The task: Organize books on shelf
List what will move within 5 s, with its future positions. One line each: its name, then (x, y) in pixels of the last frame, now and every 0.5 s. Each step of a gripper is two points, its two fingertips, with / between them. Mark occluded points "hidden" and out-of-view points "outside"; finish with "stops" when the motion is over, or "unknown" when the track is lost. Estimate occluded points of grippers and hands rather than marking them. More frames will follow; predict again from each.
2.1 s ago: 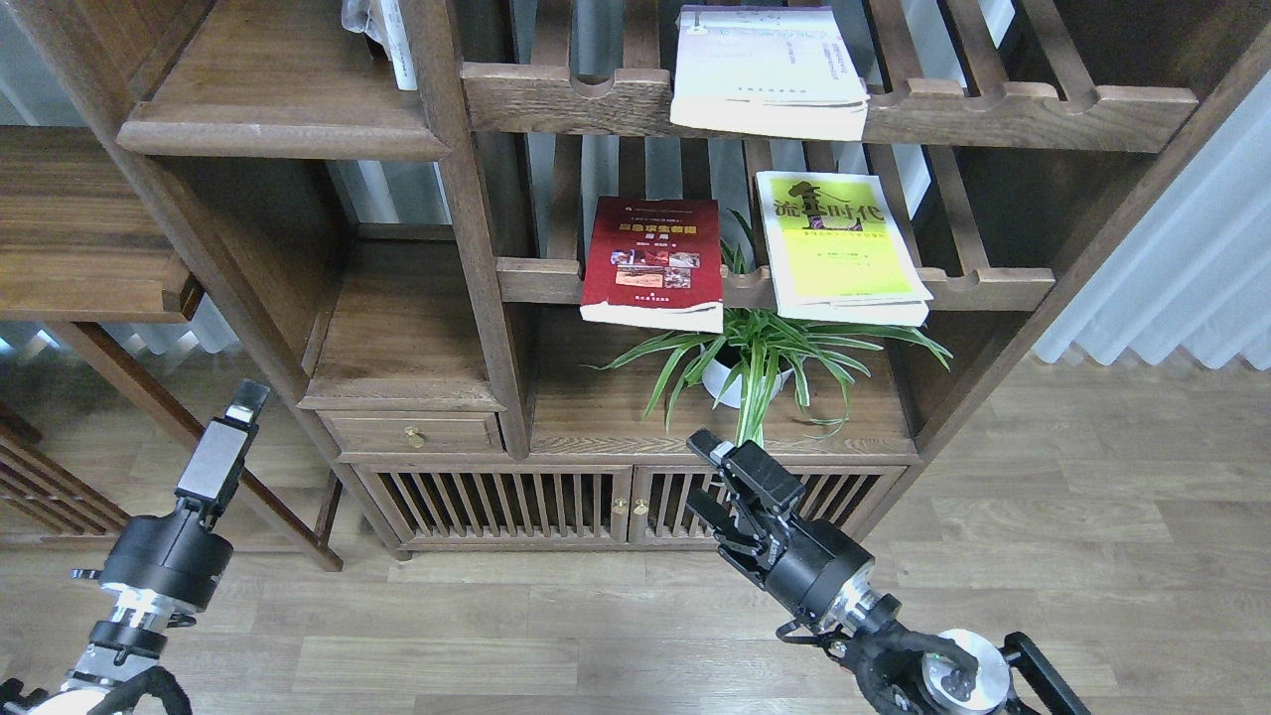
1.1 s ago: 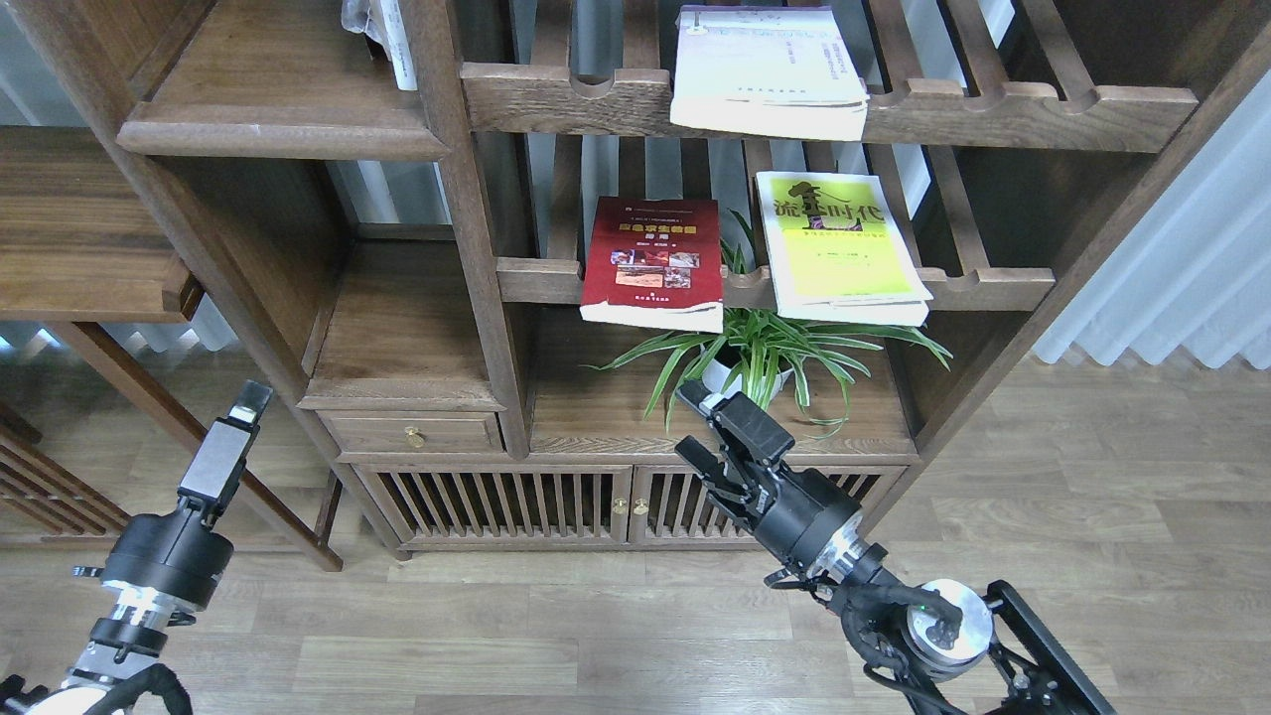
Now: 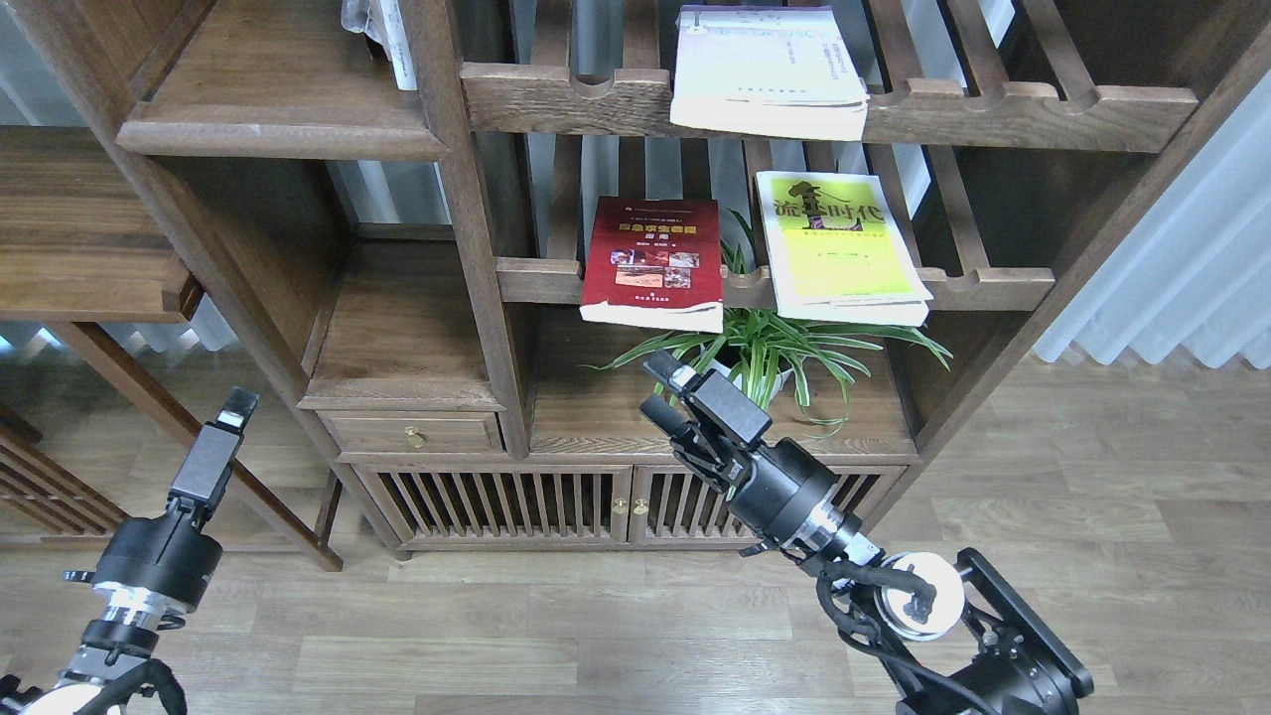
robot's left gripper: (203, 379)/(301, 421) (201, 375)/(299, 416) (197, 373)/(295, 414) (194, 368)/(292, 410) (194, 361)/(292, 402) (193, 359)/(292, 400) (183, 358)/(283, 398) (178, 359)/(279, 398) (159, 353)/(262, 391) (156, 361)/(259, 398) (150, 350)/(255, 386)
robot's right gripper: (675, 344)/(607, 410) (703, 338)/(631, 398) (756, 345)/(682, 385) (753, 376)/(680, 414) (757, 358)/(682, 396) (789, 342)/(710, 373) (787, 345)/(709, 375) (764, 354)/(687, 389) (762, 336)/(687, 371) (769, 342)/(694, 375) (770, 344)/(695, 377)

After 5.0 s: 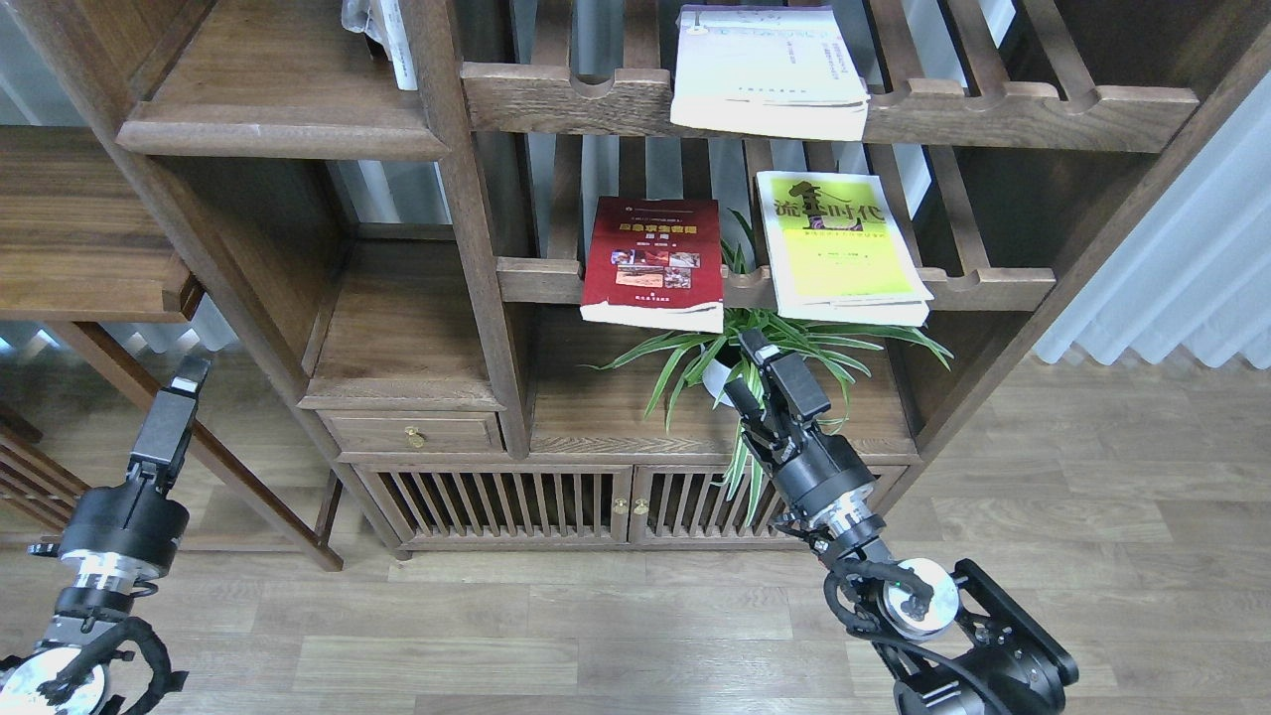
yellow-green book: (840, 246) (840, 246) (840, 246) (840, 246) (840, 246) (840, 246) (840, 246) (845, 249) (883, 291) (921, 334) (921, 398)
robot's left gripper: (150, 350)/(255, 386) (136, 348)/(243, 383) (110, 339)/(221, 372) (82, 331)/(198, 363) (81, 331)/(198, 363) (67, 327)/(186, 358) (45, 322)/(167, 353) (30, 319)/(155, 349) (22, 320)/(148, 349) (23, 320)/(149, 349) (50, 339)/(170, 367)
robot's right gripper: (770, 344)/(695, 377) (769, 342)/(694, 376) (776, 326)/(704, 358) (817, 302)/(745, 321) (871, 306)/(799, 309) (859, 296)/(809, 296) (858, 293)/(832, 292) (850, 278)/(847, 278) (892, 246)/(889, 246) (924, 382)/(922, 381) (964, 474)/(963, 474)

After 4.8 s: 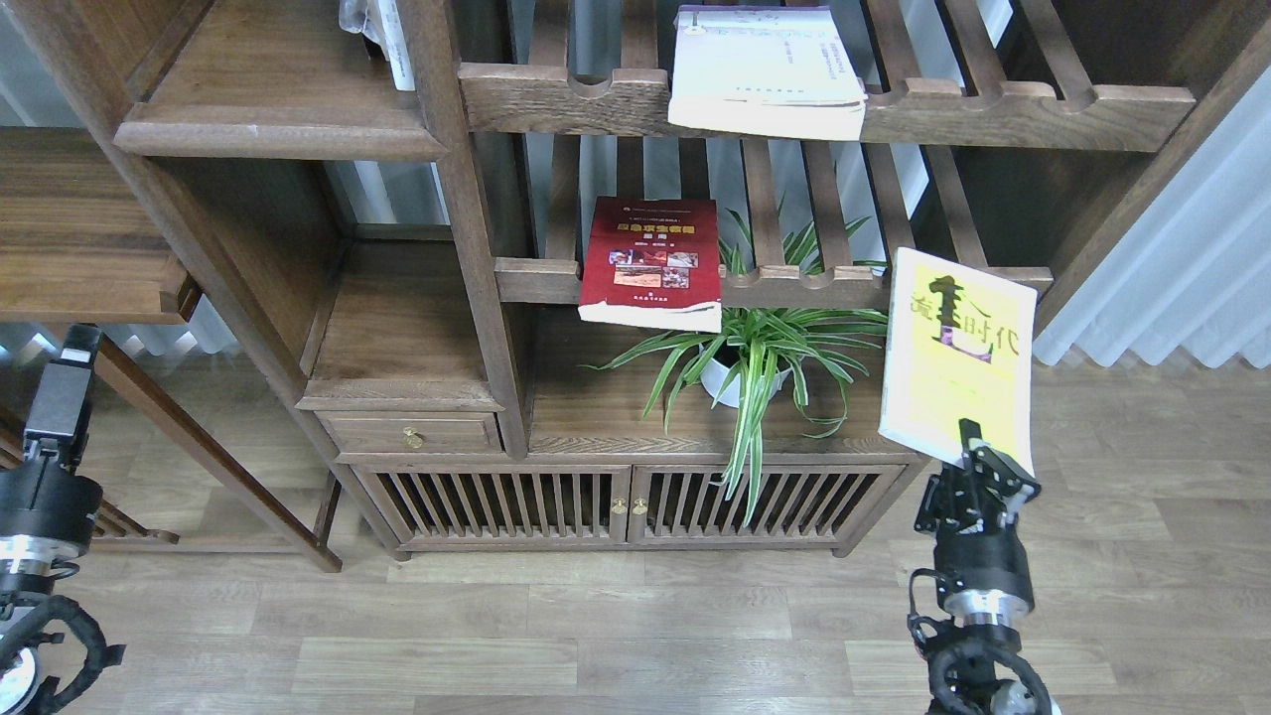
yellow-green book: (959, 360) (876, 443) (738, 465) (633, 482) (561, 522) (524, 563) (518, 581) (526, 591) (538, 591) (537, 591) (520, 595)
robot's left gripper: (33, 322)/(158, 351) (130, 372)/(234, 406) (193, 385)/(285, 427) (312, 479)/(379, 533) (365, 500)/(421, 566) (451, 533)/(506, 599) (465, 557)/(523, 616) (471, 552)/(525, 606) (492, 557)/(521, 587) (515, 564)/(519, 568) (495, 569)/(499, 572)
robot's right gripper: (958, 431)/(957, 431) (904, 499)/(903, 499) (744, 492)/(743, 493) (658, 507)/(657, 508) (595, 546)/(594, 547) (571, 586)/(569, 587) (564, 595)/(563, 597) (559, 619)/(558, 621) (556, 624)/(555, 626) (560, 619)/(558, 622) (618, 584)/(565, 651)

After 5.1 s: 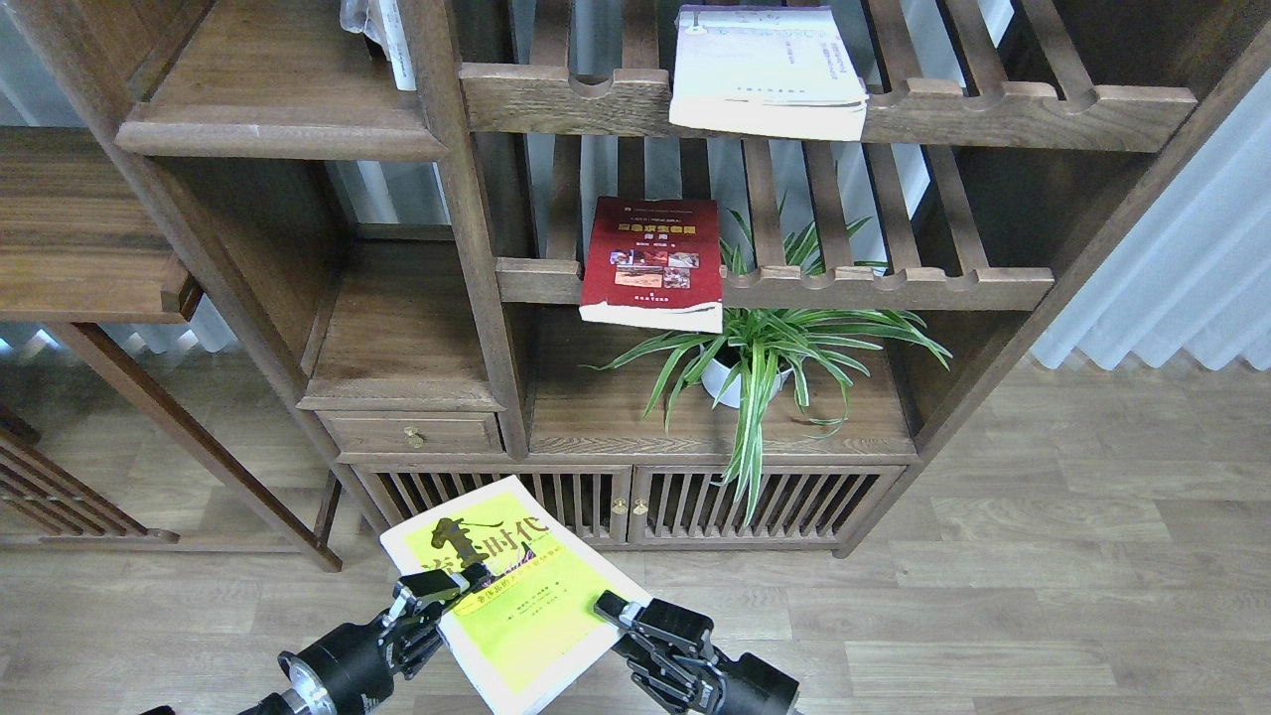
yellow-green book: (514, 596) (383, 600) (300, 585) (287, 538) (152, 378) (111, 180) (82, 111) (128, 61) (161, 21) (161, 8) (184, 8)
robot's left gripper: (489, 568)/(493, 571) (405, 557)/(408, 561) (274, 555)/(277, 559) (287, 516)/(290, 521) (119, 310)/(124, 314) (48, 105)/(55, 112) (11, 4)/(18, 14) outside outside outside outside
robot's right gripper: (640, 589)/(586, 657) (706, 539)/(649, 591) (716, 558)/(660, 612) (750, 541)/(692, 591) (741, 528)/(683, 577) (743, 530)/(685, 579) (745, 531)/(687, 579) (746, 530)/(687, 577) (744, 528)/(685, 576) (736, 527)/(676, 574) (728, 523)/(668, 570)

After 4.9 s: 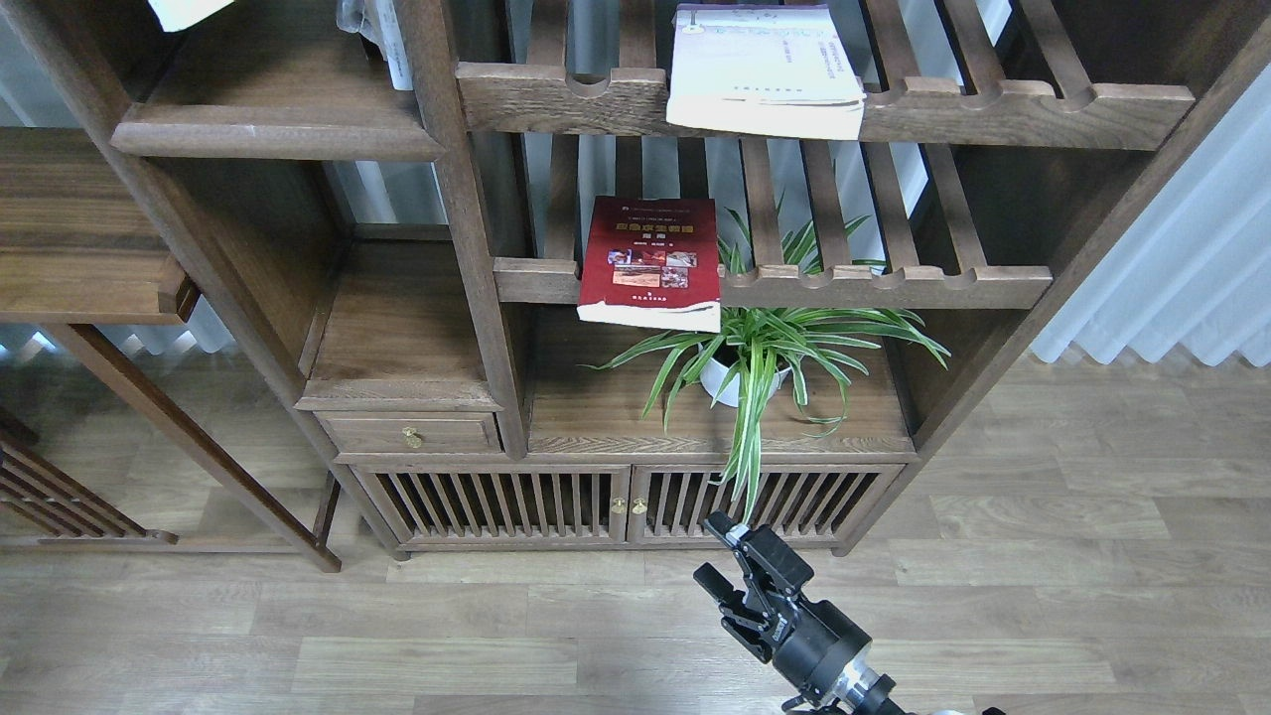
yellow-green book: (187, 8) (170, 6) (285, 12) (288, 12) (276, 15) (274, 19) (281, 17) stops
robot's right gripper: (730, 523)/(670, 570) (728, 514)/(667, 559) (717, 495)/(653, 536) (727, 488)/(663, 526) (727, 480)/(663, 516) (724, 471)/(659, 505) (735, 461)/(669, 494) (746, 461)/(679, 492) (772, 471)/(704, 497) (800, 521)/(732, 541) (807, 535)/(739, 554)

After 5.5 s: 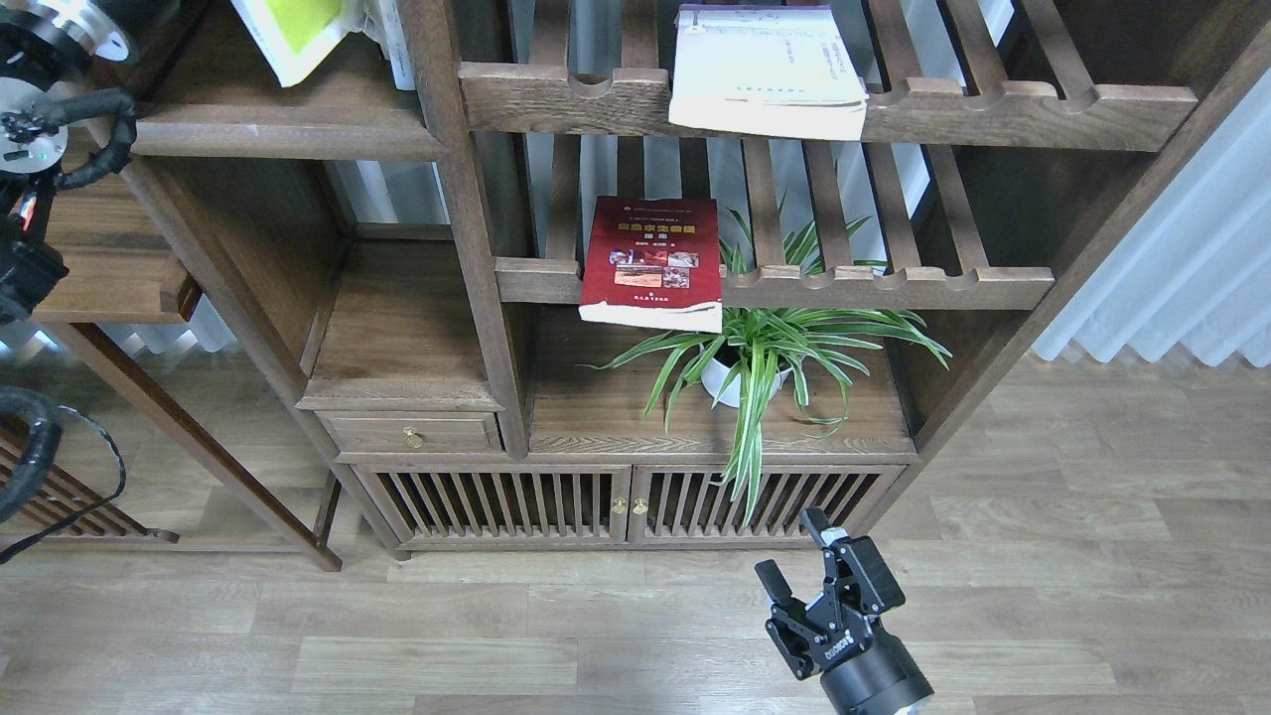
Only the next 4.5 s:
robot's right gripper: (810, 529)/(743, 546) (814, 528)/(746, 544) (834, 521)/(766, 537) (834, 511)/(766, 528) (834, 509)/(765, 524) (831, 506)/(763, 521) (831, 503)/(763, 517) (831, 485)/(763, 499) (833, 481)/(765, 496) (834, 458)/(766, 474)

